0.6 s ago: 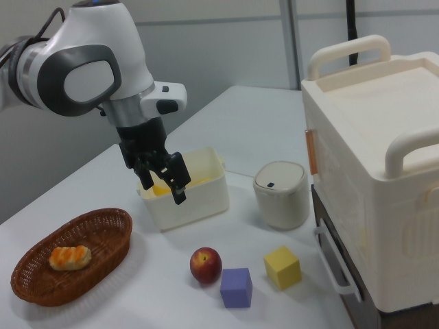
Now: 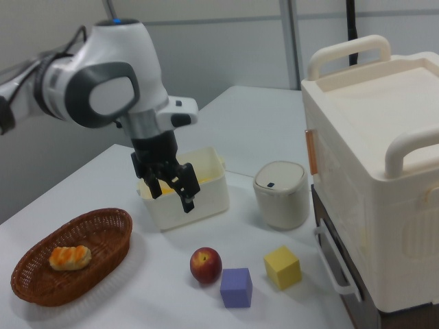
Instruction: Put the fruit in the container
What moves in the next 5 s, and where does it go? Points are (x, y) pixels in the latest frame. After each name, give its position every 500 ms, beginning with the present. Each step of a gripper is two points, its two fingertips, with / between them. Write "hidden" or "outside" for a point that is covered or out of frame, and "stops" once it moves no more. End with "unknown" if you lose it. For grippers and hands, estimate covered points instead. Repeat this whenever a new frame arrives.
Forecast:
red apple: (206, 265) (205, 265) (204, 264) (203, 264) (202, 264) (202, 264) (203, 264) (191, 225) (178, 182) (168, 165) (166, 187)
gripper: (189, 209)/(160, 197) (208, 230)/(179, 219) (214, 255)/(185, 245) (215, 263)/(187, 255) (219, 258)/(191, 251) (218, 260)/(190, 253) (216, 262)/(192, 256) (201, 225)/(178, 221) (185, 183)/(162, 182) (175, 151)/(154, 153) (173, 152)/(148, 155)

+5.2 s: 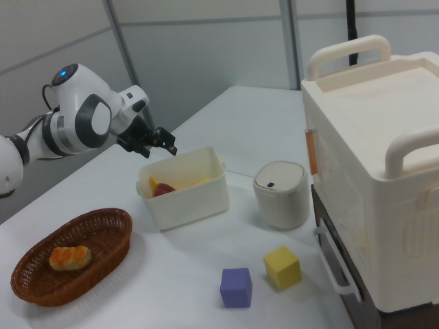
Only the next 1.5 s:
gripper: (175, 152)/(150, 155) (199, 170)/(174, 170) (204, 200)/(180, 193) (193, 201)/(166, 191)

